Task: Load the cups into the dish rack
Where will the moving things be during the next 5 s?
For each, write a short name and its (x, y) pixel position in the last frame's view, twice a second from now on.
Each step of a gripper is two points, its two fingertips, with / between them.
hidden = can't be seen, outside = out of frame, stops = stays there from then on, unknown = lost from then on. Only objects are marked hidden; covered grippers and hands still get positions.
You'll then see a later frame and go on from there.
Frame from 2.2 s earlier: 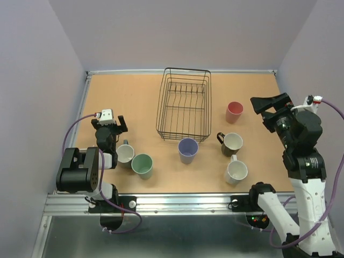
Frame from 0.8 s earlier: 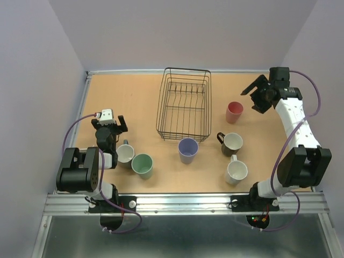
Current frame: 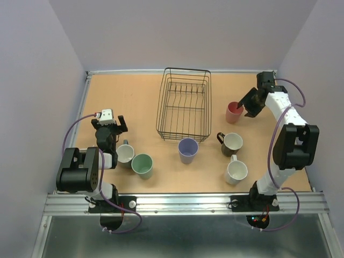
pink cup: (234, 112) (232, 112) (233, 106) (237, 90) (227, 86) (212, 71) (197, 61) (191, 61) (191, 65) (183, 74) (178, 90)
robot's left gripper: (105, 119)/(122, 117) (105, 119)/(122, 117) (105, 119)/(122, 117) (105, 119)/(122, 117) (91, 88)/(107, 80) (103, 73)/(114, 63) (171, 53)/(175, 51) (182, 56)/(184, 56) (188, 59)/(190, 59) (181, 61)/(188, 60) (171, 87)/(184, 88)
robot's right gripper: (238, 109)/(245, 115) (235, 119)/(237, 119) (241, 112)/(242, 112) (242, 97)/(243, 97) (233, 92)/(233, 93) (218, 81)/(219, 81) (197, 63)/(197, 64) (188, 68)/(188, 68) (190, 69)/(190, 69) (201, 79)/(202, 86) (215, 100)/(220, 109)

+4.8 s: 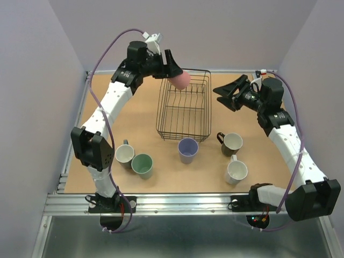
pink cup: (178, 78) (177, 104) (176, 105) (172, 105) stops
purple cup: (188, 150) (188, 150) (188, 150) (188, 150) (188, 150) (188, 150) (188, 150) (188, 150) (189, 152) (185, 129) (189, 80)
robot's left gripper: (171, 72)/(183, 72) (170, 98)/(183, 99) (169, 99)/(182, 101) (165, 100)/(178, 102) (164, 98)/(180, 100) (161, 75)/(179, 76) (147, 82)/(165, 81) (143, 89)/(161, 87) (143, 90)/(161, 89) (139, 82)/(158, 81) (146, 57)/(162, 58)
robot's right gripper: (213, 91)/(217, 99) (216, 107)/(222, 115) (217, 111)/(224, 119) (218, 112)/(226, 120) (217, 111)/(228, 122) (207, 115)/(222, 119) (189, 140)/(205, 138) (189, 144)/(203, 142) (197, 151)/(200, 151) (197, 131)/(197, 131) (201, 83)/(201, 84)

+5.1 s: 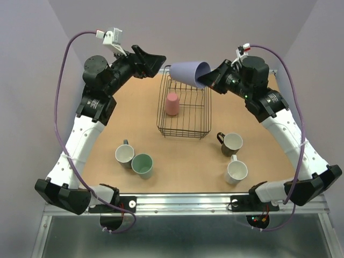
purple cup: (190, 74) (192, 71) (193, 70) (193, 74) (193, 77) (195, 73) (199, 87) (196, 100) (192, 101) (190, 104) (190, 104)
robot's left gripper: (150, 56)/(165, 57) (169, 64)/(176, 68) (179, 65)/(180, 71) (182, 64)/(182, 69) (183, 65)/(181, 69) (181, 64)/(186, 66) (190, 81)/(203, 84) (192, 90)/(204, 95) (188, 92)/(201, 96) (186, 93)/(202, 98) (181, 72)/(199, 74)
robot's right gripper: (198, 79)/(199, 79) (196, 76)/(196, 76) (197, 75)/(197, 76) (196, 80)/(195, 81) (195, 80)/(194, 81) (208, 88)/(217, 96) (227, 110)/(241, 119) (232, 116)/(247, 125) (230, 118)/(245, 127) (228, 119)/(243, 128) (221, 122)/(235, 129)

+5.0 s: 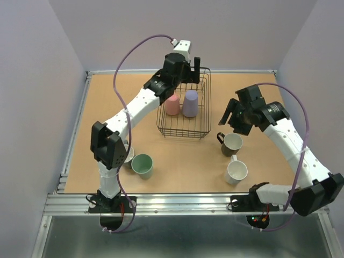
black mug: (231, 144) (230, 144) (233, 145) (235, 127) (212, 71) (183, 60) (176, 56) (175, 60) (170, 66) (171, 67) (174, 70)
robot's left gripper: (180, 70)/(199, 73) (169, 70)/(188, 71) (166, 75)/(185, 75) (162, 73)/(182, 73) (156, 60)/(165, 58) (161, 65)/(161, 66) (157, 62)/(161, 65) (164, 62)/(169, 68) (168, 58)/(171, 65) (170, 57)/(172, 63) (171, 61)/(176, 64)
robot's right gripper: (221, 124)/(234, 131) (221, 145)/(230, 148) (223, 144)/(224, 144) (230, 123)/(231, 123) (207, 65)/(208, 66) (183, 54)/(183, 55) (184, 50)/(184, 51) (183, 55)/(182, 56) (176, 62)/(176, 63) (177, 61)/(176, 62) (181, 61)/(174, 69)

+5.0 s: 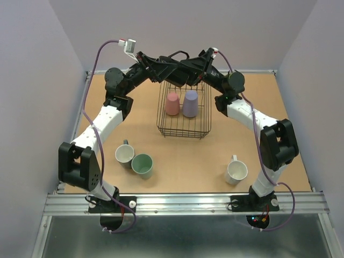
black mug: (174, 70) (167, 71) (163, 80) (171, 104) (172, 112) (173, 117) (174, 121) stops
robot's left gripper: (171, 61)/(176, 64) (163, 62)/(169, 63) (160, 71)/(171, 74) (167, 94)/(180, 100) (169, 104)/(183, 111) (171, 107)/(184, 115) (171, 112)/(184, 120) (171, 114)/(184, 121) (169, 115)/(183, 122) (169, 108)/(183, 116) (167, 88)/(184, 94)
robot's right gripper: (180, 61)/(174, 68) (186, 75)/(178, 87) (211, 91)/(207, 102) (210, 100)/(212, 110) (212, 103)/(215, 113) (213, 105)/(216, 115) (213, 107)/(216, 117) (212, 108)/(216, 118) (211, 109)/(216, 119) (213, 113)/(220, 123) (228, 120)/(245, 130)

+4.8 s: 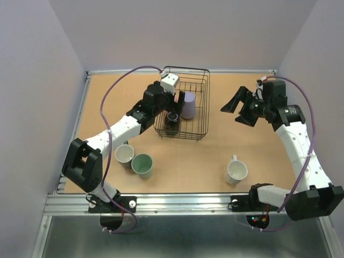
white mug: (236, 171) (236, 171) (236, 171) (236, 171) (233, 159) (230, 94) (216, 64) (205, 52) (200, 56) (190, 61) (190, 60)
robot's left gripper: (169, 95)/(185, 103) (167, 78)/(185, 84) (168, 80)/(186, 85) (166, 84)/(183, 89) (163, 83)/(181, 88) (162, 56)/(180, 62) (168, 67)/(172, 73) (174, 72)/(174, 72) (181, 66)/(182, 70) (184, 62)/(186, 68) (186, 56)/(187, 61)
robot's right gripper: (222, 110)/(235, 119) (226, 143)/(242, 151) (221, 169)/(238, 175) (223, 168)/(230, 170) (228, 164)/(229, 164) (219, 87)/(219, 88) (213, 51)/(213, 52) (218, 48)/(217, 49) (209, 55)/(208, 56) (200, 59)/(200, 60) (201, 56)/(201, 57)

